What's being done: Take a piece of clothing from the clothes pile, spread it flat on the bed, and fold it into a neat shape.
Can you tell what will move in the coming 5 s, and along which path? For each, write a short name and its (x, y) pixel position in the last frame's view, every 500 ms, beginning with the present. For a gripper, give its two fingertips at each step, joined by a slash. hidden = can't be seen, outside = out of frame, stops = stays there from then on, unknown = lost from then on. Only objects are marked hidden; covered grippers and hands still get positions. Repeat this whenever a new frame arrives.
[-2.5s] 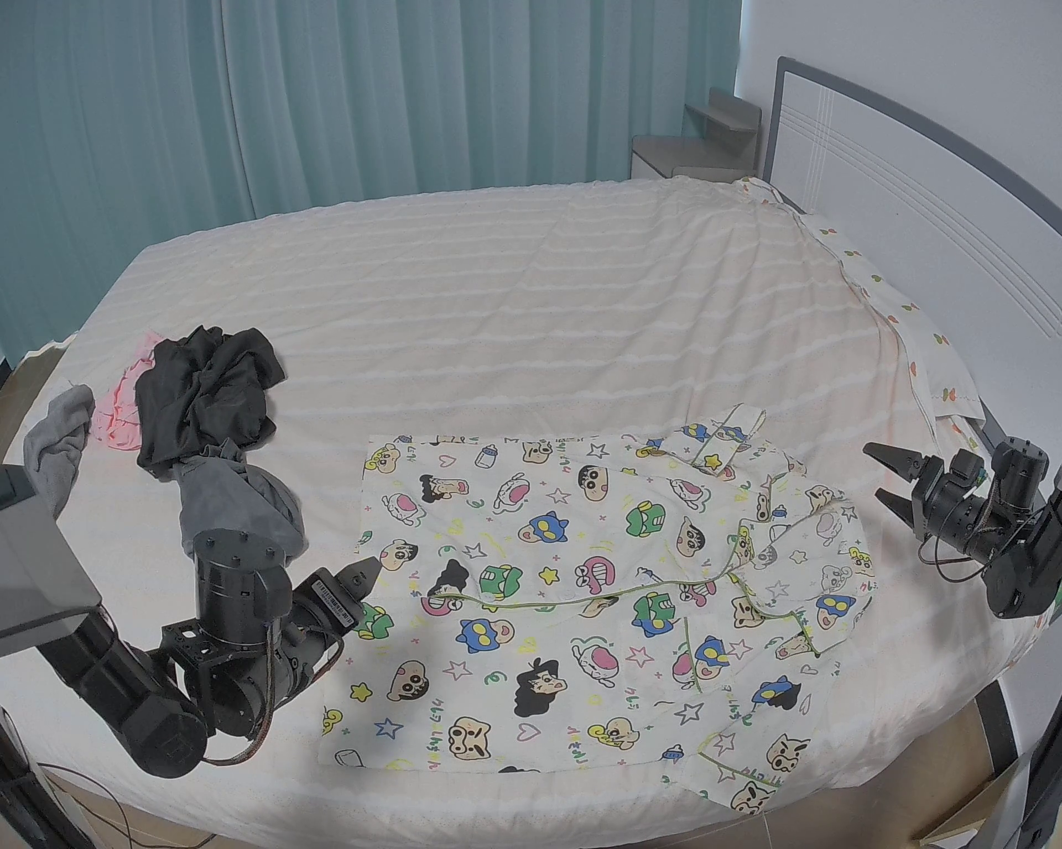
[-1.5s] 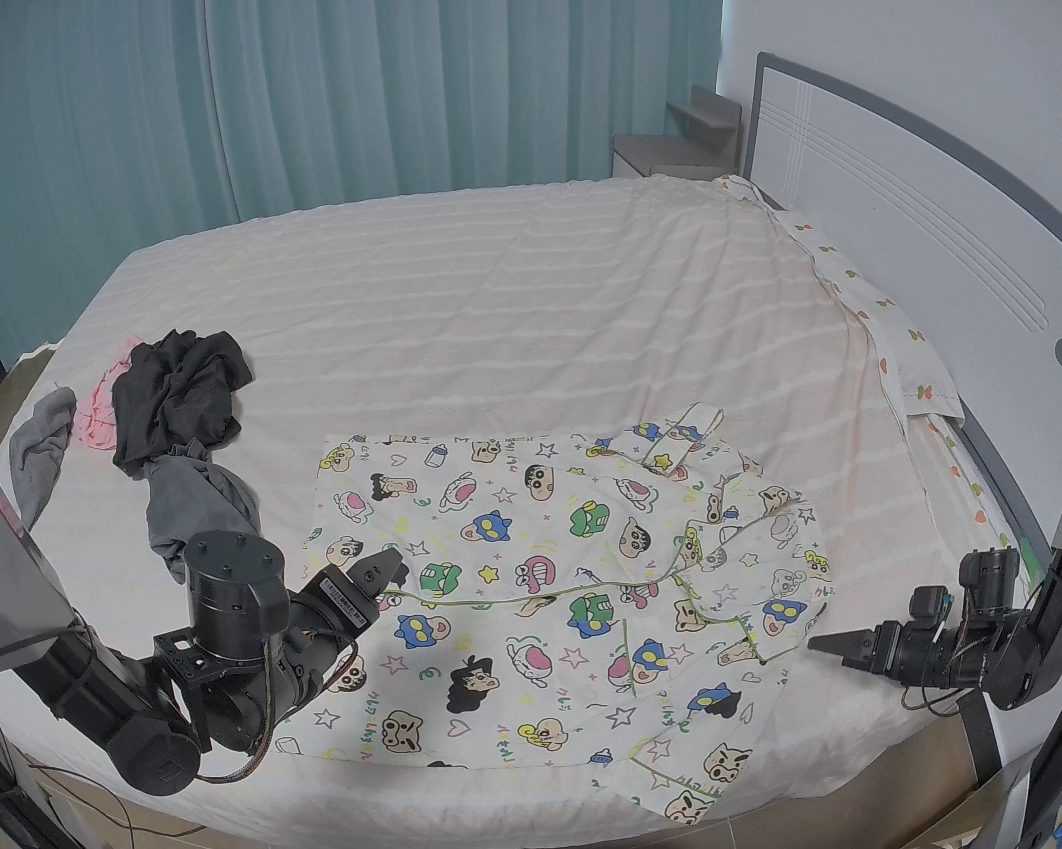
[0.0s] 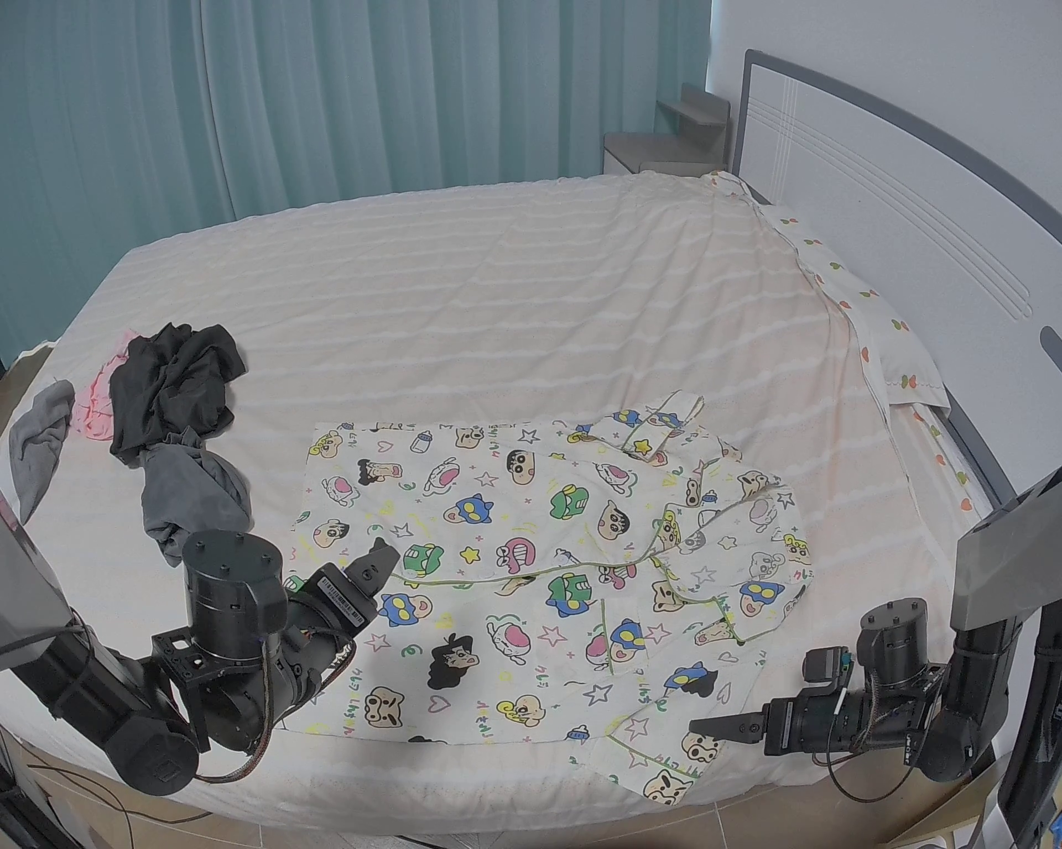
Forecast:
white cartoon-print pajama shirt: (521, 580) (521, 579) (522, 579) (526, 582) (529, 582) (528, 582) (527, 591) (526, 614) (526, 631) (526, 649) (526, 663)
robot's right gripper: (693, 718)/(740, 714) (672, 719)/(725, 713) (701, 737)/(704, 737) (743, 754)/(746, 753) (748, 756)/(750, 755) (757, 759)/(760, 758) (741, 741)/(791, 731) (738, 592)/(779, 609) (670, 475)/(715, 522) (641, 480)/(687, 524) (628, 473)/(677, 513)

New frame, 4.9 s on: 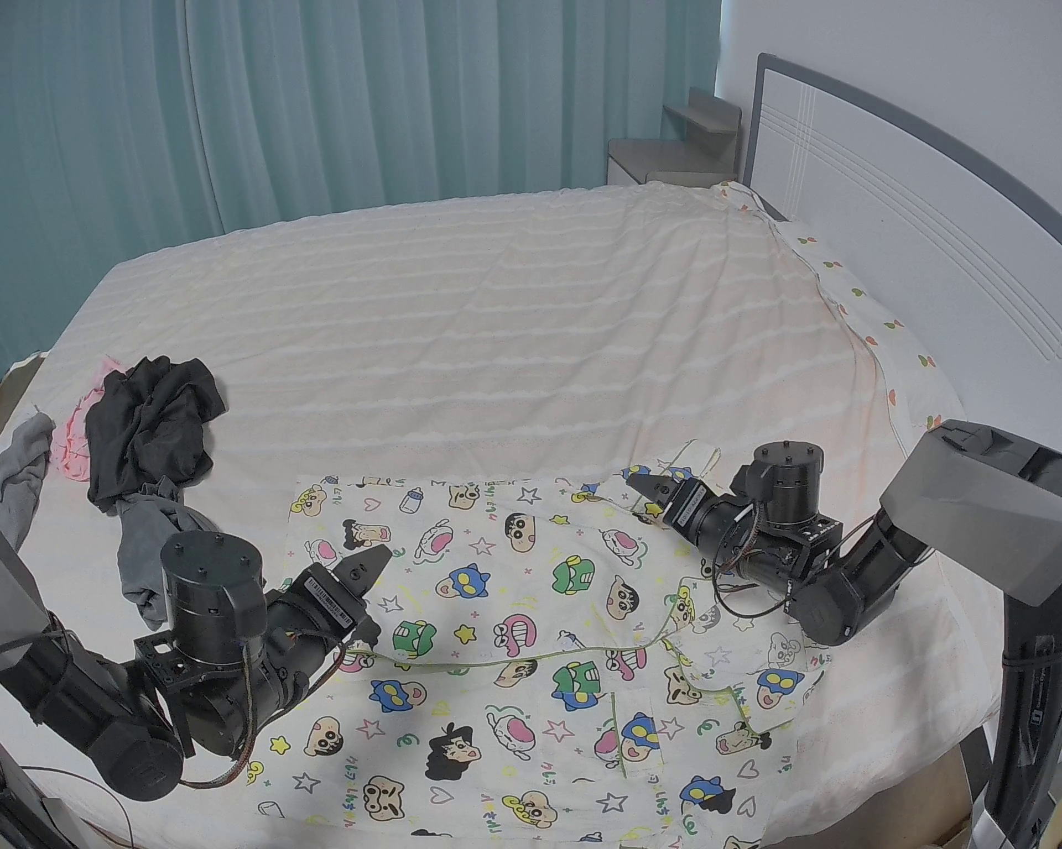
white cartoon-print pajama shirt: (526, 663) (528, 660) (529, 657) (531, 655) (531, 655) (531, 624) (530, 597) (529, 586) stops
robot's left gripper: (323, 611)/(379, 550) (323, 612)/(379, 551) (323, 615)/(380, 554) (321, 615)/(378, 554) (321, 614)/(377, 553) (316, 609)/(373, 549) (253, 616)/(336, 602) (219, 696)/(287, 712) (231, 676)/(294, 688) (251, 685)/(313, 688) (282, 693)/(326, 691)
robot's right gripper: (631, 472)/(678, 515) (620, 469)/(674, 503) (611, 367)/(661, 406) (654, 310)/(696, 354) (693, 392)/(739, 434) (763, 473)/(806, 511) (816, 554)/(846, 586) (835, 584)/(854, 612) (854, 579)/(868, 609) stops

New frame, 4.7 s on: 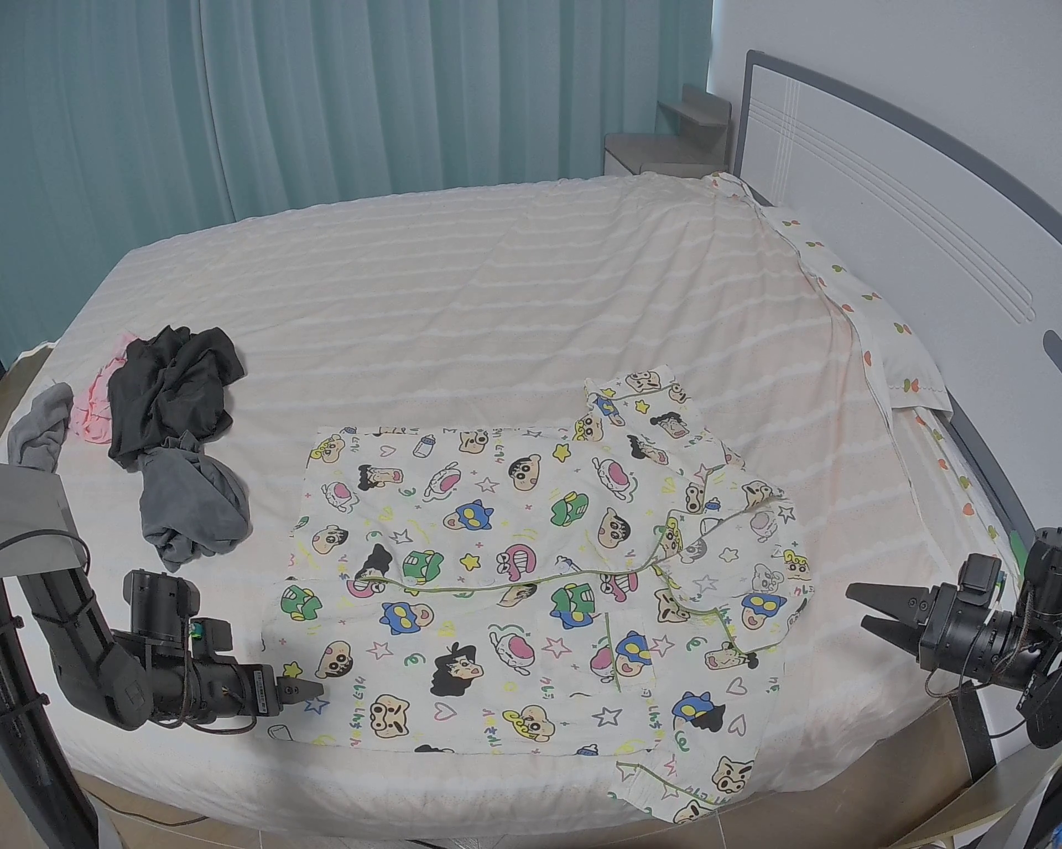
robot's left gripper: (257, 687)/(318, 687) (305, 701)/(310, 700) (298, 703)/(301, 703) (295, 697)/(298, 696) (296, 697)/(299, 696) (297, 698)/(299, 698) (297, 699)/(300, 698) (294, 708)/(297, 708) (277, 729)/(280, 729) (280, 746)/(283, 746) (281, 746)/(284, 746)
robot's right gripper: (851, 583)/(865, 612) (845, 589)/(861, 619) (794, 638)/(824, 661) (736, 687)/(777, 696) (733, 694)/(776, 704) (708, 715)/(755, 719) (699, 727)/(724, 728) (719, 739)/(721, 739) (730, 757)/(732, 757) (731, 753)/(734, 753) (692, 739)/(741, 735)

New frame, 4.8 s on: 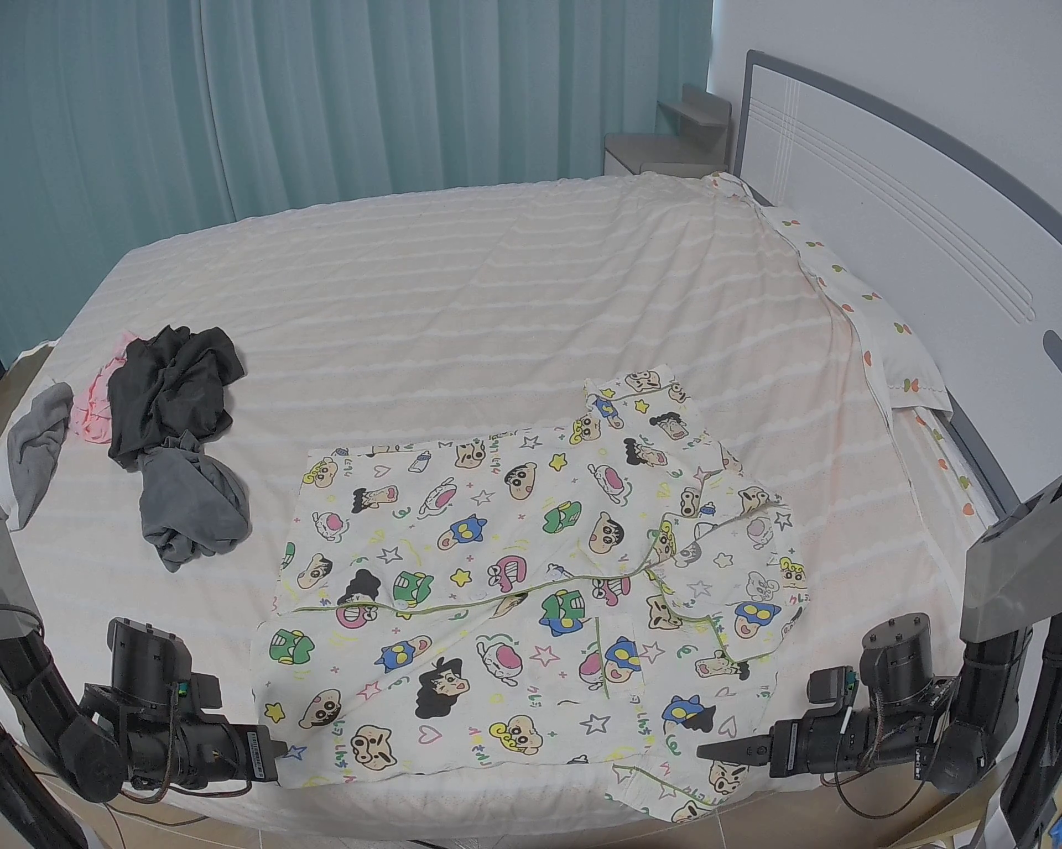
white cartoon-print pajama shirt: (523, 600) (523, 600) (522, 600) (521, 603) (522, 612) (525, 609) (533, 573) (537, 555) stops
robot's left gripper: (280, 746)/(284, 746) (281, 746)/(284, 746) (281, 746)/(284, 746) (280, 747)/(284, 747) (277, 765)/(281, 765) (277, 735)/(281, 734) (280, 663)/(282, 661) (298, 612)/(301, 610) (301, 600)/(345, 558) (287, 573)/(336, 520) (255, 569)/(301, 516)
robot's right gripper: (701, 745)/(743, 741) (681, 730)/(731, 726) (669, 706)/(714, 704) (703, 729)/(706, 729) (712, 761)/(715, 760) (713, 737)/(715, 737) (729, 649)/(731, 649) (732, 559)/(734, 560) (718, 554)/(734, 564) (725, 550)/(757, 573) (732, 545)/(763, 570)

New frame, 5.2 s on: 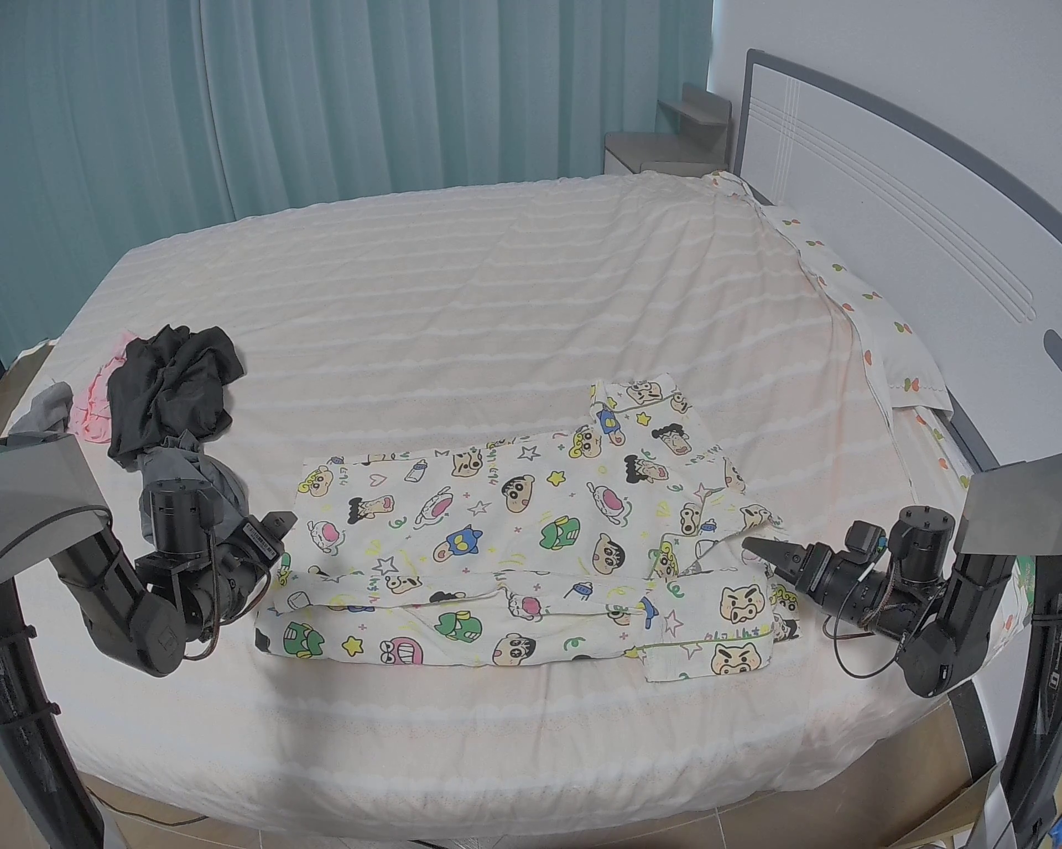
robot's left gripper: (242, 570)/(286, 516) (268, 594)/(287, 521) (297, 658)/(304, 579) (299, 670)/(306, 592) (300, 677)/(313, 605) (301, 679)/(315, 608) (301, 680)/(315, 609) (302, 681)/(316, 609) (300, 681)/(315, 610) stops
robot's right gripper: (747, 534)/(777, 561) (793, 490)/(814, 529) (764, 554)/(793, 595) (716, 610)/(773, 636) (693, 649)/(755, 668) (693, 632)/(754, 652) (692, 632)/(748, 650) (721, 644)/(724, 645) (717, 618)/(720, 619) (719, 541)/(721, 543) (717, 482)/(719, 485)

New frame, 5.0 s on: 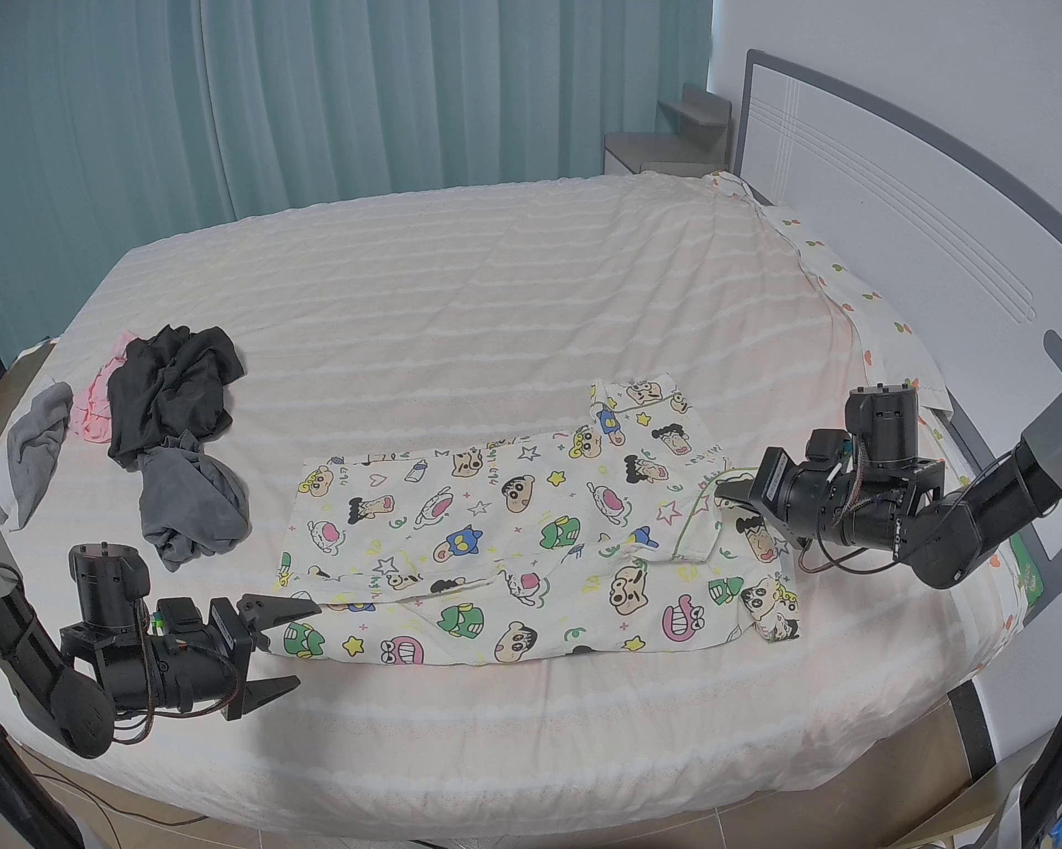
robot's right gripper: (717, 482)/(719, 485) (717, 473)/(720, 476) (724, 535)/(726, 538) (727, 549)/(729, 551) (715, 526)/(718, 529) (730, 616)/(733, 618) (723, 649)/(725, 651) (711, 646)/(763, 685) (705, 591)/(754, 635) (622, 575)/(678, 618) (559, 566)/(619, 611)

